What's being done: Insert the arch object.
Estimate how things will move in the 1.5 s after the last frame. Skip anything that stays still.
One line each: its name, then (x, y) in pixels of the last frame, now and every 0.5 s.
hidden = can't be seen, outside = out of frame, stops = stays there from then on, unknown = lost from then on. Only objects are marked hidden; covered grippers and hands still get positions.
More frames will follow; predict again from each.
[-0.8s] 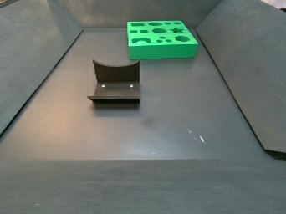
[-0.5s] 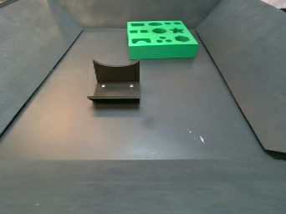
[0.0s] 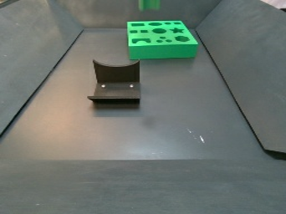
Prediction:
green arch peg: (149, 2) (146, 11) (142, 19) (139, 28)

